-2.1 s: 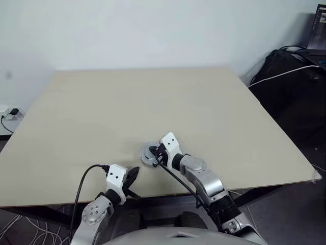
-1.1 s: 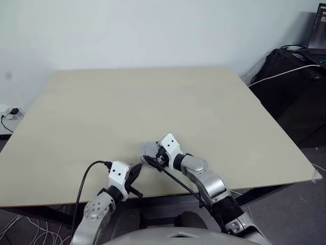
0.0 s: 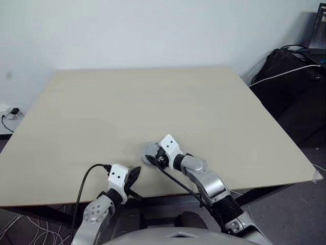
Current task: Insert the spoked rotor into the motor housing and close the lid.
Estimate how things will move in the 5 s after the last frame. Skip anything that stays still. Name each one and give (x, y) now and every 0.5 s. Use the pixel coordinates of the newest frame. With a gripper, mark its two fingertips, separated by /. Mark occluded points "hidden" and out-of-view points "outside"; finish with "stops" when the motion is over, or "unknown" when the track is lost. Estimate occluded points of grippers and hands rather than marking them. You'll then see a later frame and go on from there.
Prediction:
left gripper: (141, 167)/(138, 167) (140, 166)/(138, 167) (140, 166)/(138, 167) (138, 161)/(136, 161) (137, 146)/(135, 146) (142, 144)/(140, 144) (145, 146)/(142, 146) (146, 147)/(144, 146) (148, 148)/(146, 147) (151, 149)/(148, 148) (151, 150)/(149, 149)
right gripper: (145, 155)/(158, 143) (145, 155)/(158, 144) (146, 156)/(159, 144) (146, 157)/(159, 144) (146, 157)/(159, 144) (146, 156)/(159, 144) (146, 156)/(159, 144) (148, 156)/(161, 144) (150, 156)/(163, 142) (153, 156)/(166, 141) (159, 155)/(174, 149)

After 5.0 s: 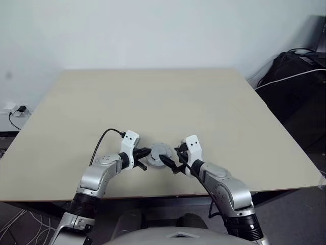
gray round lid: (159, 153) (159, 153) (158, 154) (158, 153) (156, 153) (154, 153) (154, 154) (152, 153) (150, 152) (150, 151) (150, 137)
gray motor housing: (159, 156) (159, 156) (158, 156) (158, 156) (156, 156) (154, 156) (154, 157) (152, 156) (150, 155) (150, 154) (150, 141)
left gripper: (151, 150)/(149, 149) (151, 150)/(149, 149) (151, 150)/(148, 149) (150, 151)/(147, 150) (148, 150)/(146, 150) (145, 150)/(143, 150) (145, 150)/(143, 150) (148, 145)/(143, 146) (147, 145)/(143, 147) (143, 150)/(141, 154) (138, 153)/(137, 157)
right gripper: (159, 155)/(174, 149) (162, 151)/(170, 155) (160, 154)/(163, 158) (159, 151)/(164, 157) (158, 150)/(162, 155) (158, 155)/(162, 160) (157, 158)/(161, 163) (156, 156)/(161, 162) (156, 155)/(160, 160) (156, 153)/(160, 158) (158, 139)/(161, 145)

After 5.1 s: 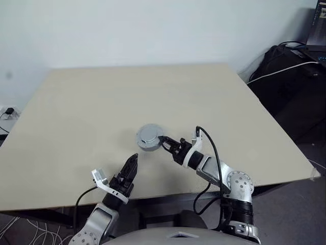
gray round lid: (150, 135) (143, 140) (140, 146) (140, 147) (139, 147) (126, 142) (110, 135) (105, 128) (104, 124) (102, 129) (102, 131)
gray motor housing: (150, 138) (144, 143) (140, 149) (141, 150) (139, 150) (126, 146) (110, 138) (105, 131) (104, 127) (103, 132) (102, 133)
left gripper: (138, 153)/(137, 157) (138, 150)/(138, 157) (138, 149)/(138, 158) (138, 149)/(138, 156) (136, 148)/(136, 156) (123, 143)/(123, 150) (108, 134)/(108, 141) (103, 126)/(103, 133) (104, 120)/(105, 129) (106, 126)/(104, 135) (111, 140)/(101, 143)
right gripper: (158, 137)/(161, 143) (152, 142)/(155, 148) (150, 148)/(153, 154) (150, 149)/(153, 155) (152, 147)/(156, 154) (158, 151)/(168, 149) (166, 156)/(182, 144) (166, 158)/(181, 144) (167, 159)/(182, 146) stops

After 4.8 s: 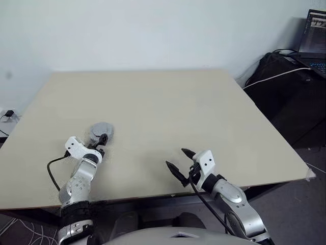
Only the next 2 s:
left gripper: (105, 134)/(100, 139) (119, 149)/(103, 149) (128, 148)/(108, 146) (133, 149)/(111, 145) (134, 150)/(112, 145)
right gripper: (166, 161)/(181, 149) (168, 157)/(184, 147) (179, 155)/(198, 147) (189, 153)/(211, 147) (194, 152)/(215, 146)

